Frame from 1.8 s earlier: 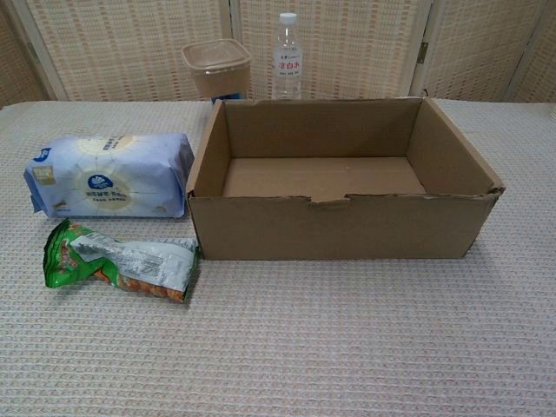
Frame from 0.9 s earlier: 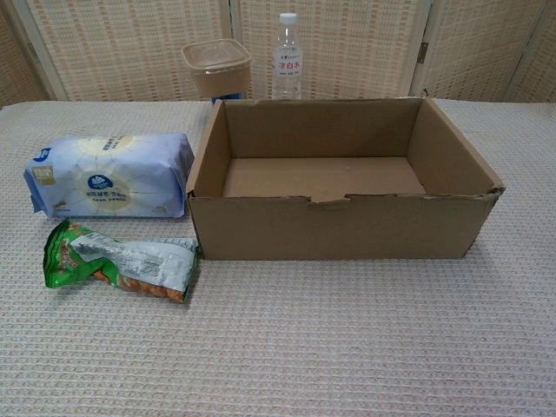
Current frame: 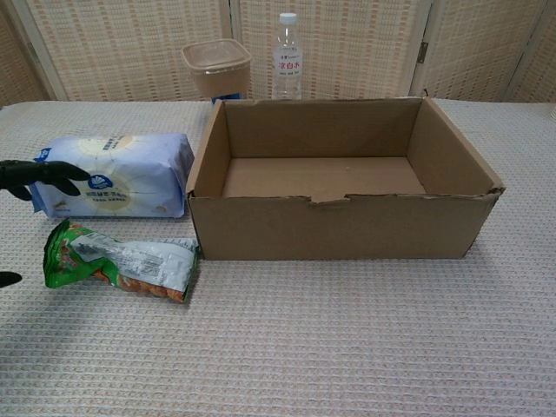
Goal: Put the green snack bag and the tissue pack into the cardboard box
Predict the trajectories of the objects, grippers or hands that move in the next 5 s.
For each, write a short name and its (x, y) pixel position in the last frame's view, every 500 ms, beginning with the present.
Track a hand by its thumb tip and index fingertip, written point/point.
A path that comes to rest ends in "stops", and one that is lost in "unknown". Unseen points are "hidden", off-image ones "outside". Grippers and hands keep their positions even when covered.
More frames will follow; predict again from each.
green snack bag: (121, 262) (121, 262) (121, 262) (119, 260) (113, 253) (81, 220) (100, 112) (219, 80) (288, 121) (289, 167) (281, 202)
five-fingered robot hand: (21, 278)/(89, 176) (47, 276)/(112, 190) (67, 277)/(126, 202) (78, 280)/(122, 220) (84, 271)/(99, 238) (47, 237)/(55, 201) (63, 129)/(70, 79) (186, 92)/(196, 46) (261, 131)/(270, 93) (212, 119)/(241, 61) (135, 120)/(185, 44)

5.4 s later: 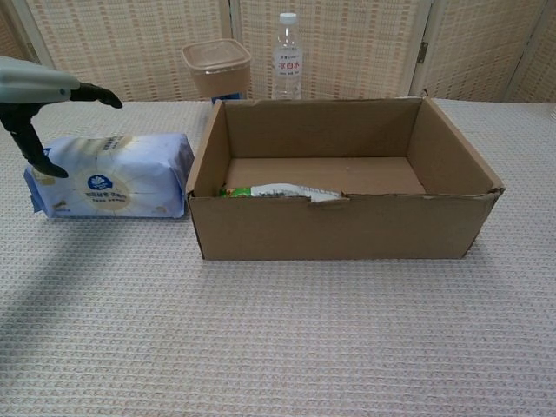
blue tissue pack: (109, 175) (109, 175) (109, 176) (104, 149) (90, 77) (206, 27) (337, 53) (342, 115) (307, 155) stops
five-fingered robot hand: (67, 175)/(121, 107) (83, 189)/(127, 126) (82, 197)/(118, 140) (74, 171)/(107, 116) (58, 93)/(94, 39) (168, 41)/(201, 0) (289, 76)/(324, 18) (300, 103)/(339, 28) (203, 53)/(248, 0) (95, 11)/(143, 0) outside

